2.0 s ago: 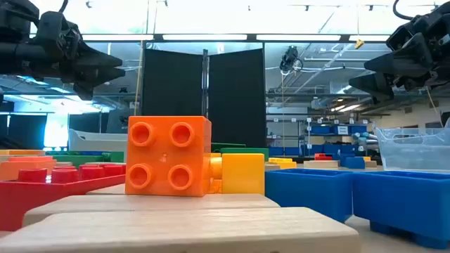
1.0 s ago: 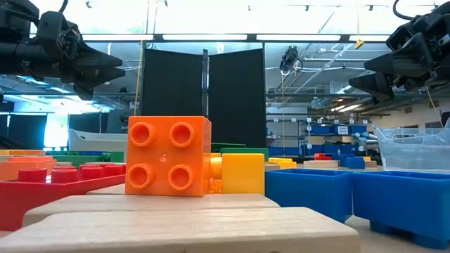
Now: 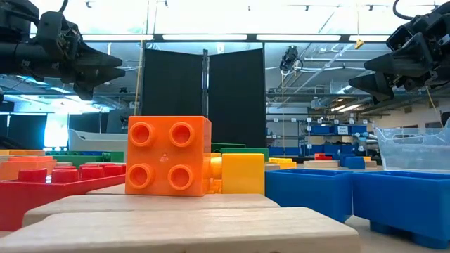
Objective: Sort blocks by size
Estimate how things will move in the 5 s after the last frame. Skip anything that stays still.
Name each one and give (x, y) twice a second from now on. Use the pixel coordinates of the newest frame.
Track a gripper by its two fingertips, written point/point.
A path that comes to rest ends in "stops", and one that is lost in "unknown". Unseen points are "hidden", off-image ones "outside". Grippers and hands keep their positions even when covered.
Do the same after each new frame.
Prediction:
robot's left gripper: (124, 73)/(121, 63) (124, 73)/(121, 63) (124, 73)/(121, 63) (124, 73)/(121, 63) (124, 73)/(121, 63) (124, 73)/(121, 63) (125, 65)/(123, 55) (123, 44)/(120, 33) (124, 51)/(122, 41) (128, 65)/(123, 61) (129, 104)/(117, 104)

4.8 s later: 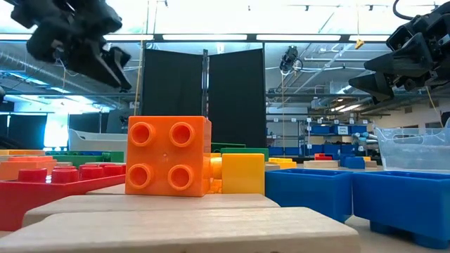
green toy brick: (115, 158) (115, 158) (115, 158) (122, 160) (129, 161) (129, 161) (129, 161) (129, 161) (129, 161) (129, 161) (149, 114)
robot's left gripper: (129, 89)/(119, 87) (130, 116)/(117, 118) (123, 138)/(106, 142) (127, 149)/(110, 154) (131, 146)/(116, 152) (162, 112)/(163, 113) (146, 126)/(156, 123) (145, 140)/(159, 138) (134, 167)/(149, 170) (135, 170)/(144, 171) (154, 122)/(164, 122)

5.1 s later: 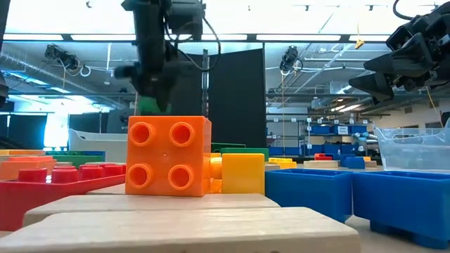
green toy brick: (153, 105) (121, 109) (122, 131) hidden hidden hidden hidden hidden hidden hidden hidden
robot's left gripper: (151, 112)/(161, 113) (122, 115)/(129, 119) (121, 138)/(130, 139) (119, 138)/(132, 140) (124, 138)/(136, 139) (126, 137)/(138, 139) (125, 131)/(138, 132) (126, 104)/(139, 102) (121, 92)/(134, 89) (125, 87)/(133, 84) (122, 85)/(128, 82)
robot's right gripper: (362, 68)/(348, 84) (362, 68)/(348, 84) (362, 68)/(348, 84) (362, 68)/(348, 84) (362, 68)/(348, 84) (362, 68)/(348, 84) (361, 55)/(346, 73) (363, 49)/(348, 71) (351, 45)/(341, 62) (325, 28)/(330, 40) (313, 56)/(329, 61)

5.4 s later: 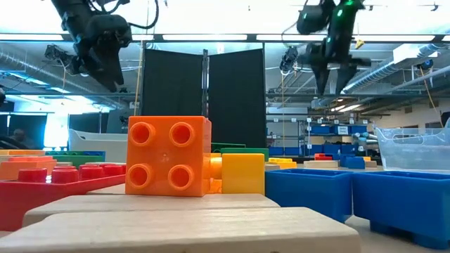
small red toy brick: (323, 158) (323, 158) (321, 158) (319, 158) (312, 159) stops
small blue toy brick: (333, 158) (333, 158) (333, 158) (331, 158) (324, 158) (317, 158) (317, 158) (316, 158) hidden hidden hidden
robot's left gripper: (115, 92)/(121, 85) (111, 96)/(119, 88) (117, 93)/(125, 84) (124, 90)/(131, 80) stops
robot's right gripper: (320, 97)/(336, 97) (324, 136)/(335, 134) (327, 157)/(338, 156) (324, 158)/(334, 157) (318, 157)/(327, 158) (307, 156)/(320, 157) (306, 156)/(320, 156) (304, 156)/(318, 156) (308, 166)/(323, 166) stops

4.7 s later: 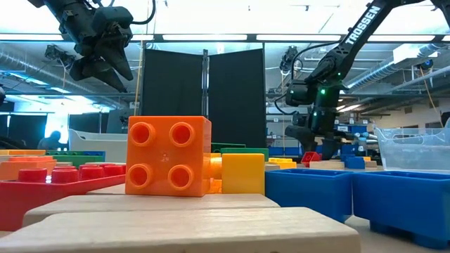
small blue toy brick: hidden hidden hidden hidden (320, 131) (365, 78) (427, 100) hidden hidden hidden hidden
robot's left gripper: (123, 90)/(131, 80) (123, 90)/(131, 80) (123, 90)/(131, 80) (123, 90)/(131, 80) (123, 90)/(131, 80) (124, 90)/(132, 80) (125, 90)/(133, 81) (132, 86)/(137, 78) (143, 77)/(149, 67) (166, 84)/(172, 72) (159, 112)/(151, 107)
robot's right gripper: (307, 167)/(322, 168) (306, 167)/(322, 167) (296, 164)/(310, 165) (303, 165)/(309, 166) (311, 134)/(317, 135) (352, 79)/(360, 83) (414, 108)/(426, 110) (442, 146)/(449, 147) (448, 146)/outside (439, 146)/(440, 147) (432, 146)/(433, 146)

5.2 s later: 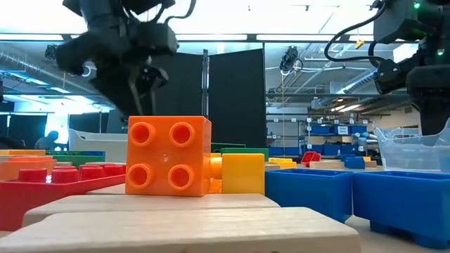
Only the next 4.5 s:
wooden block: (110, 169) (110, 168) (112, 162) (115, 160) (125, 104) (67, 44) hidden hidden hidden hidden
robot's left gripper: (152, 127)/(139, 127) (134, 156)/(117, 160) (122, 173)/(103, 178) (119, 166)/(114, 168) (128, 110)/(124, 110) (83, 53)/(86, 50) outside outside outside outside
robot's right gripper: (431, 146)/(431, 146) (426, 145)/(427, 146) (421, 144)/(422, 145) (420, 144)/(422, 145) (420, 144)/(421, 145) (417, 143)/(417, 144) (417, 143)/(417, 144) (415, 142)/(417, 144) stops

